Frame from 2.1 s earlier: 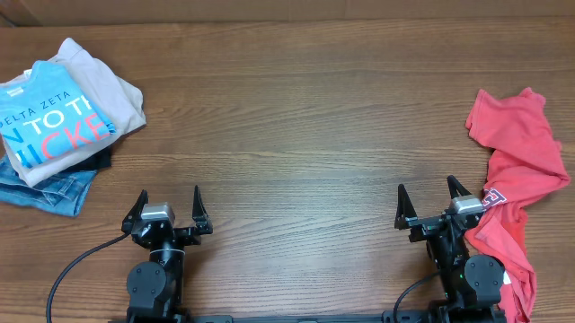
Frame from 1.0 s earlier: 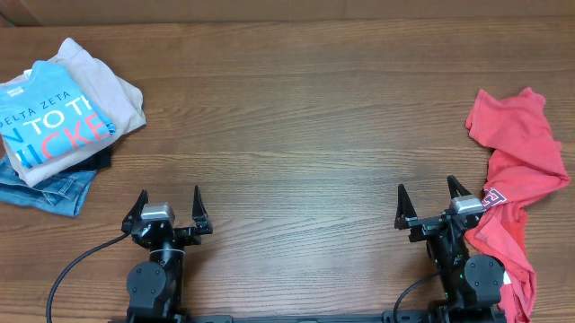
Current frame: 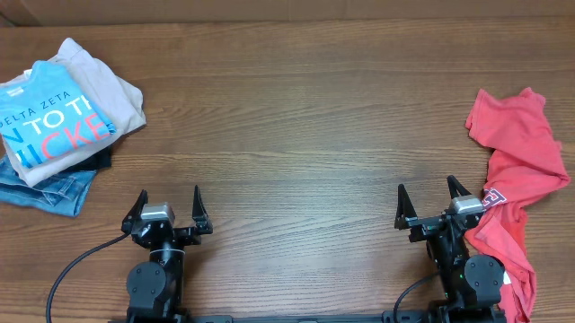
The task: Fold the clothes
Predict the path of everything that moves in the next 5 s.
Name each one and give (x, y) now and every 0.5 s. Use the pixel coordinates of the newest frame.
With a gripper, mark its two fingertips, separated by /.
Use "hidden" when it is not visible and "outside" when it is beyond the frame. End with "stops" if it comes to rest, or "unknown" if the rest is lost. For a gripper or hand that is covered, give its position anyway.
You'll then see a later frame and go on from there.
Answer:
red soccer t-shirt: (516, 184) (516, 184) (515, 184) (514, 186) (513, 186) (434, 165) (370, 153) (353, 154) (357, 139) (361, 120) (366, 112)
robot's left gripper: (146, 192)/(195, 187) (151, 197)/(199, 194) (140, 183)/(192, 179) (155, 177)/(205, 176) (156, 177)/(206, 176) (156, 177)/(206, 176) (157, 176)/(206, 175) (167, 172)/(215, 172) (174, 178)/(219, 173) (179, 161)/(223, 158) (236, 147)/(278, 158)
robot's right gripper: (401, 186)/(448, 178) (410, 184)/(457, 182) (433, 166)/(483, 178) (451, 174)/(491, 200) (476, 205)/(481, 209) (408, 131)/(408, 131) (367, 132)/(385, 132) (364, 131)/(384, 131) (371, 131)/(372, 131) (381, 70)/(381, 70) (387, 32)/(387, 32)

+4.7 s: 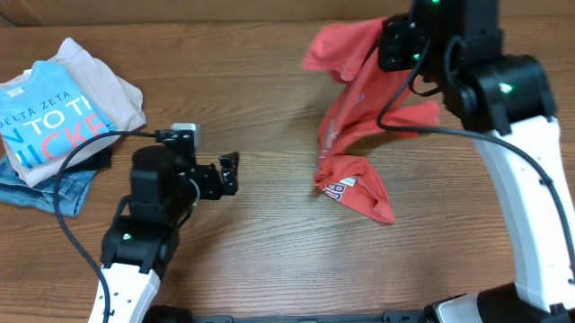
red soccer t-shirt: (363, 112) (369, 112) (375, 112) (382, 113) (395, 116) (397, 114) (401, 111) (366, 108) (348, 115) (314, 121) (321, 110)
robot's left gripper: (192, 154)/(235, 154) (270, 146)/(309, 162) (316, 151)/(351, 171) (281, 139)/(319, 153) (284, 126)/(319, 140) (321, 141)/(349, 156) (339, 151)/(340, 151) (293, 127)/(293, 127) (192, 108)/(192, 108) (170, 109)/(171, 109) (165, 126)/(186, 122)
robot's right gripper: (387, 28)/(388, 28) (387, 30)/(387, 30) (387, 19)/(387, 19) (433, 16)/(433, 16) (435, 19)/(435, 19) (427, 22)/(427, 22) (432, 21)/(432, 21) (447, 20)/(448, 20) (505, 35)/(505, 35) (466, 62)/(467, 62) (456, 69)/(457, 69)

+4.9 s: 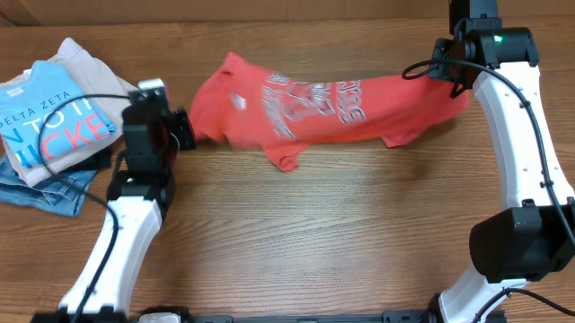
red soccer t-shirt: (321, 109) (322, 110) (323, 110) (323, 110) (305, 117) (279, 127) (279, 127) (290, 123) (321, 112) (310, 132) (316, 133)
robot's left gripper: (160, 110)/(179, 106) (201, 149)/(219, 147) (247, 143)/(267, 145) (260, 135)/(260, 135) (239, 116)/(240, 116) (160, 117)/(160, 117) (167, 130)/(167, 130) (168, 130)/(168, 130) (131, 90)/(131, 90) (146, 93)/(146, 93) (170, 150)/(202, 138)
robot's right gripper: (456, 69)/(457, 69) (456, 70)/(456, 70) (455, 70)/(456, 70) (455, 70)/(456, 70) (456, 58)/(456, 58) (432, 81)/(449, 85) (407, 107)/(420, 109) (404, 127)/(404, 127) (485, 32)/(485, 32) (455, 76)/(455, 76) (455, 75)/(455, 75)

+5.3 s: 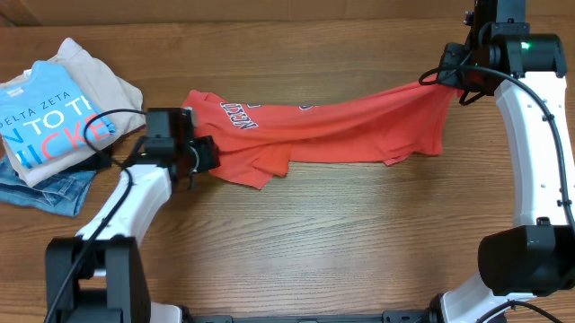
red soccer t-shirt: (316, 133) (316, 133) (316, 133) (316, 133) (316, 133) (316, 133) (316, 133) (311, 132) (302, 143) (303, 134) (276, 31)
robot's left gripper: (199, 155)/(219, 150) (205, 163)/(225, 158) (198, 158)/(219, 153) (205, 154)/(217, 151) (208, 152)/(220, 150) (212, 152)/(215, 151) (211, 154)/(213, 153) (188, 117)/(189, 117) (86, 129)/(86, 129) (138, 54)/(138, 54) outside
robot's right gripper: (455, 75)/(455, 75) (455, 74)/(455, 74) (455, 74)/(455, 74) (455, 74)/(455, 74) (455, 74)/(455, 74) (455, 74)/(455, 74) (455, 74)/(455, 74) (458, 81)/(458, 81) (515, 92)/(516, 92) (464, 43)/(465, 43) outside

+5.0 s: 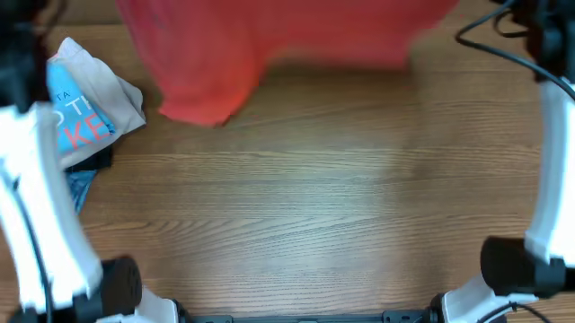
red soccer t-shirt: (274, 27) (303, 86) (312, 115) (302, 142) (303, 134) stops
robot's left gripper: outside (203, 126)/(203, 126) (191, 203)/(191, 203) (151, 218)/(151, 218) (151, 192)/(151, 192) (156, 164)/(156, 164) (161, 165)/(161, 165) (161, 165)/(161, 165) (161, 165)/(161, 165) (158, 157)/(158, 157) (158, 146)/(158, 146)
robot's right gripper: outside (453, 97)/(454, 97) (466, 165)/(466, 165) (456, 202)/(456, 202) (455, 164)/(455, 164) (445, 154)/(449, 155) (443, 164)/(454, 167) (451, 167)/(462, 172) (446, 178)/(447, 178) (461, 139)/(461, 139) (463, 121)/(463, 121)

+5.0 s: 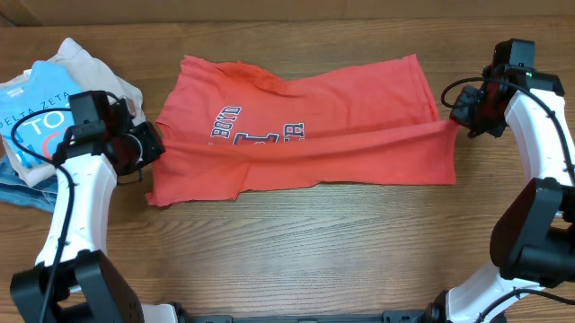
red soccer t-shirt: (302, 132) (302, 131) (301, 130) (301, 130) (301, 130) (301, 131) (299, 134) (299, 143) (299, 151) stops
robot's left gripper: (159, 145)/(159, 145) (167, 139)/(167, 139) (163, 134)/(164, 134) (160, 140)/(169, 135) (169, 171)/(179, 165) (165, 187)/(180, 178) (158, 194)/(173, 186) (153, 199)/(170, 189) (208, 173)/(230, 174) (221, 190)/(232, 191) (224, 195)/(227, 195)
robot's right gripper: (463, 121)/(463, 121) (459, 124)/(459, 124) (451, 132)/(451, 132) (447, 141)/(452, 143) (443, 153)/(452, 157) (434, 172)/(442, 176) (438, 192)/(439, 193) (438, 199)/(445, 202) (438, 180)/(445, 184) stops

